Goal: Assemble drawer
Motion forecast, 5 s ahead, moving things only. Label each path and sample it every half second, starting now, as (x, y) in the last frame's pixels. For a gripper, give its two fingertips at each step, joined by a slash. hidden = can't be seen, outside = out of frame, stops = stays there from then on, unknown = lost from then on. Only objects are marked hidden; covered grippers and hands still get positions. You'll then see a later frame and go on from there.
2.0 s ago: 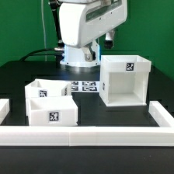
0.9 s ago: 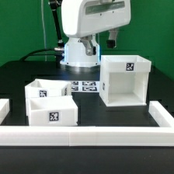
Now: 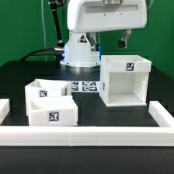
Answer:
white drawer housing: (125, 80) (125, 80) (125, 80) (125, 80) (125, 80) (124, 80) (122, 80) (117, 84) (119, 90) (120, 97) (120, 97)
gripper: (98, 51)/(120, 48) (106, 54)/(128, 52) (116, 55)/(139, 53) (130, 56)/(153, 54) (132, 65)/(154, 63) (139, 64)/(142, 64) (140, 64)/(141, 64) (134, 66)/(136, 66) (134, 72)/(135, 72) (141, 78)/(143, 78) (144, 78)/(146, 78)

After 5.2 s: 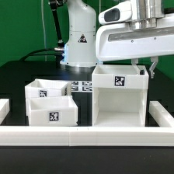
white drawer housing: (120, 97) (123, 96) (127, 96) (130, 95) (137, 96) (141, 98) (145, 100) stops
gripper: (144, 78)/(146, 78) (147, 78)/(149, 78) (146, 78)/(148, 78) (145, 77)/(146, 77) (144, 78)/(145, 78) (149, 84)/(150, 84) (153, 88)/(154, 89) (144, 84)/(155, 86) (121, 65)/(143, 62) (110, 68)/(137, 65) (99, 70)/(131, 65)

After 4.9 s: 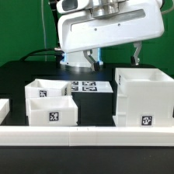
white drawer with knob: (52, 112) (52, 112) (52, 112) (52, 112) (52, 112) (52, 112) (52, 112) (52, 112) (52, 111) (56, 108) (60, 106)
gripper: (99, 70)/(131, 65) (84, 74)/(114, 69) (63, 79)/(93, 75) (62, 83)/(90, 81) (53, 93)/(81, 91) (54, 100)/(81, 98) (56, 111)/(81, 109) (58, 112)/(79, 110) (68, 111)/(70, 111) (69, 110)/(70, 110) (70, 105)/(72, 104)

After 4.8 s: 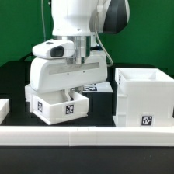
white drawer with knob: (58, 105) (61, 107) (76, 108) (81, 109) (83, 110) (85, 111) (83, 111) (80, 111) (82, 113) (84, 114) (88, 115)
gripper: (71, 104)/(72, 104) (70, 105)/(71, 105) (74, 105)/(74, 105) (78, 106)/(78, 105) (80, 107)/(80, 106) (80, 107)/(80, 106) (76, 107)/(76, 106) (64, 106)/(65, 106) (67, 107)/(68, 107) (77, 109)/(77, 108) (80, 111)/(80, 110)

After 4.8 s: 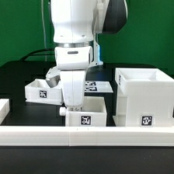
white drawer with knob: (86, 114) (92, 117) (96, 118) (99, 118) (102, 118) (103, 118) (103, 118) (103, 118) (104, 117) (105, 117) (103, 117)
gripper: (77, 110)/(77, 109) (85, 113)/(85, 112) (85, 114)/(85, 113) (87, 114)/(87, 113) (90, 114)/(90, 114) stops

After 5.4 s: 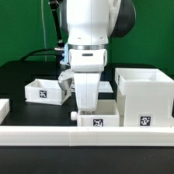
white drawer with knob: (98, 118) (96, 118) (97, 118) (97, 118) (101, 118) (104, 118) (104, 118) (103, 118) (104, 118) (105, 118) (106, 118)
gripper: (88, 114)/(88, 114) (87, 115)/(87, 114) (86, 114)/(86, 114) (87, 115)/(87, 114) (91, 114)/(91, 114) (92, 114)/(92, 114) (92, 114)/(92, 114) (91, 115)/(91, 114) (91, 115)/(91, 114) (92, 114)/(92, 114) (93, 115)/(93, 114)

